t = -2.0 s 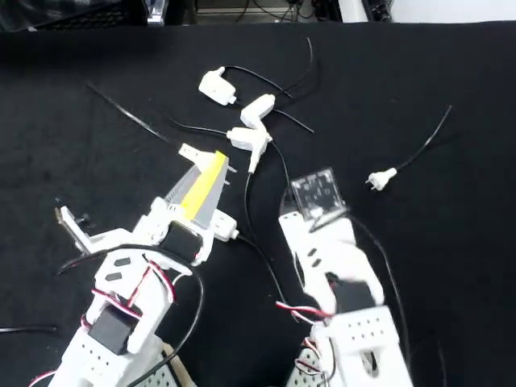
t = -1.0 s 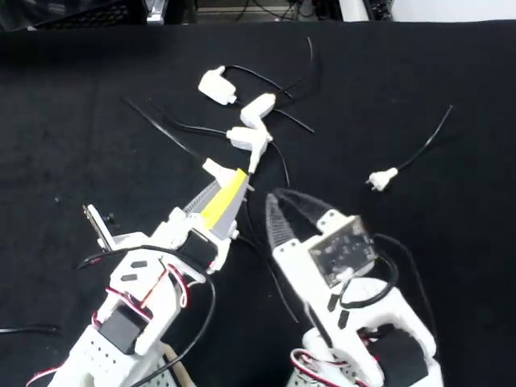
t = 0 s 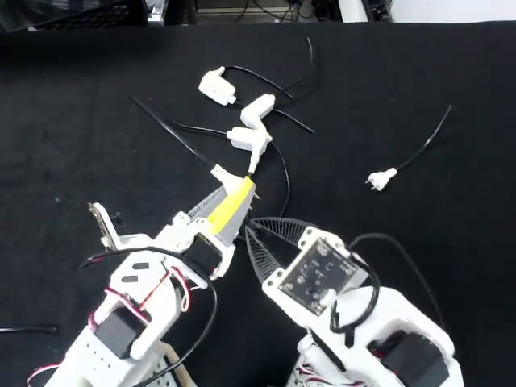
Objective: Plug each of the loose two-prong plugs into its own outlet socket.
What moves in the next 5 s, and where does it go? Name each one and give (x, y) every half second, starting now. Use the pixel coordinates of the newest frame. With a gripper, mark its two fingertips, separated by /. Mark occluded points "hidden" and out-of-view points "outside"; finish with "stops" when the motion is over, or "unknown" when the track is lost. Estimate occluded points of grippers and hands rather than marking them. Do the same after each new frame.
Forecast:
white two-prong plug: (231, 181) (226, 190) (221, 205) (218, 213) (215, 226) (211, 235) (203, 238) (194, 241) (189, 243) hidden hidden
left gripper: (252, 179)/(238, 177) (247, 187)/(233, 187) (243, 191)/(228, 192) (243, 193)/(228, 195) (247, 200)/(233, 199) (244, 209)/(231, 206) (228, 219)/(216, 217) (212, 229)/(200, 227) (204, 233)/(193, 230) (209, 226)/(197, 224) (213, 220)/(201, 217)
right gripper: (245, 225)/(250, 219) (244, 216)/(250, 209) (247, 203)/(252, 197) (248, 199)/(253, 194) (253, 198)/(258, 192) (262, 196)/(268, 190) (276, 193)/(283, 188) (290, 190)/(298, 186) (299, 188)/(307, 185) stops

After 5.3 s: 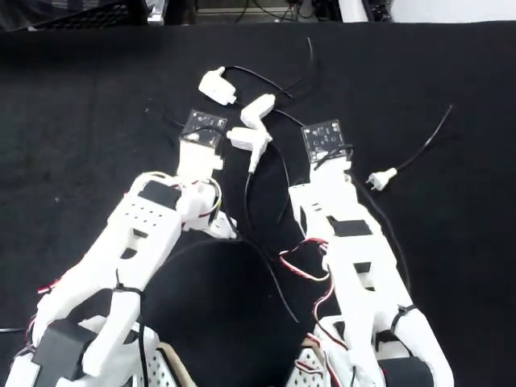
white outlet socket: (216, 224) (216, 225) (215, 227) (218, 237) (220, 248) (223, 258) (224, 268) stops
left gripper: (216, 216)/(203, 213) (219, 218)/(206, 214) (221, 219)/(208, 215) (224, 227)/(211, 224) (228, 235)/(215, 232) (231, 244)/(218, 240) (239, 252)/(226, 246) (235, 256)/(223, 251) (229, 252)/(216, 247) (228, 258)/(215, 252) (223, 260)/(210, 254)
right gripper: (300, 185)/(309, 183) (300, 185)/(309, 183) (300, 185)/(309, 183) (306, 182)/(314, 180) (311, 180)/(320, 177) (317, 177)/(326, 174) stops

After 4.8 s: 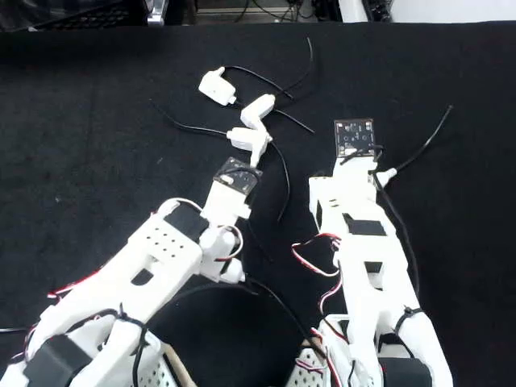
white two-prong plug: hidden hidden hidden (210, 258) (210, 262) (211, 268) (211, 275) (201, 259) (193, 220) hidden hidden
white outlet socket: (223, 268) (224, 269) (224, 269) (224, 269) (225, 274) (227, 281) (228, 288) (211, 271) (202, 236) (226, 168) (239, 135)
left gripper: (225, 259)/(212, 253) (219, 263)/(206, 256) (221, 264)/(202, 253) (220, 251)/(197, 242) (190, 254)/(169, 247) (142, 267)/(125, 265) (93, 281)/(81, 282) stops
right gripper: (317, 177)/(326, 174) (317, 177)/(326, 174) (314, 177)/(323, 175) (312, 179)/(323, 176) (291, 207)/(303, 196) (256, 252)/(269, 230) (222, 297)/(235, 263) (206, 280)/(216, 256) (198, 246)/(208, 224) (220, 177)/(235, 158) (243, 138)/(262, 121)

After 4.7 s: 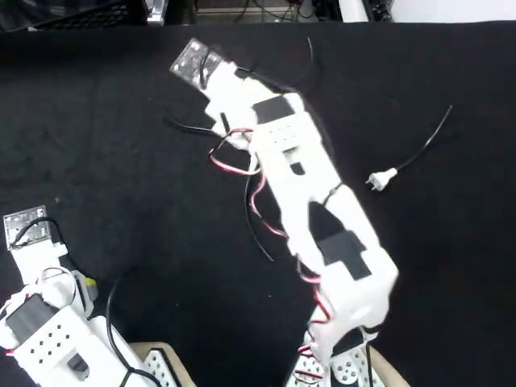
white outlet socket: (239, 139) (239, 132) (240, 126) (240, 120) stops
white two-prong plug: (381, 178) hidden hidden hidden hidden hidden (385, 167) hidden hidden hidden hidden
right gripper: (232, 147)/(248, 129) (250, 131)/(272, 116) (268, 116)/(295, 104) (285, 101)/(318, 91) (320, 122)/(350, 120) (355, 142)/(381, 148) (380, 160)/(404, 171) (371, 164)/(393, 173) (363, 167)/(385, 174) stops

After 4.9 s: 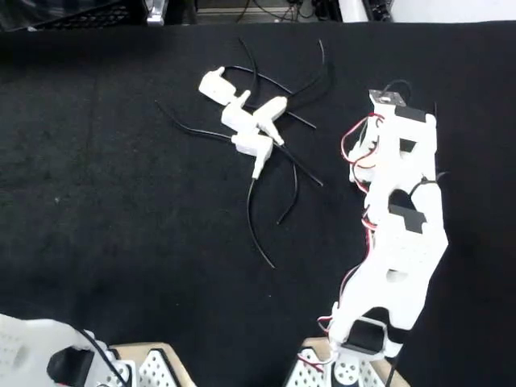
white outlet socket: hidden hidden hidden hidden (164, 251) (168, 242) (168, 238) (174, 245) (187, 255) stops
left gripper: outside outside outside outside (177, 259)/(156, 239) (185, 251)/(160, 226) (166, 198)/(144, 177) (176, 241)/(156, 221) (196, 259)/(176, 240) (224, 200)/(202, 181) (227, 178)/(207, 164)

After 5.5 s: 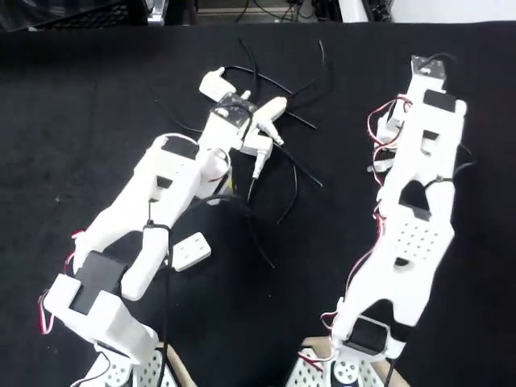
white two-prong plug: (383, 165) (385, 167) (384, 163) hidden hidden hidden (196, 202) (196, 202) (196, 202) (191, 204) (191, 199)
left gripper: (231, 187)/(213, 173) (229, 196)/(211, 181) (229, 196)/(211, 181) (186, 199)/(166, 191) (131, 203)/(108, 203) (112, 207)/(88, 210) (113, 207)/(89, 210) (163, 201)/(140, 195) (194, 209)/(176, 191) (202, 205)/(190, 195) (206, 197)/(196, 189)
right gripper: (383, 154)/(404, 165) (385, 159)/(397, 168) (383, 155)/(393, 162) (307, 165)/(316, 166) (213, 180)/(221, 172) (186, 208)/(193, 196) (225, 169)/(240, 156) (318, 197)/(337, 190) (334, 226)/(353, 222) (332, 231)/(352, 227) (332, 231)/(352, 227)

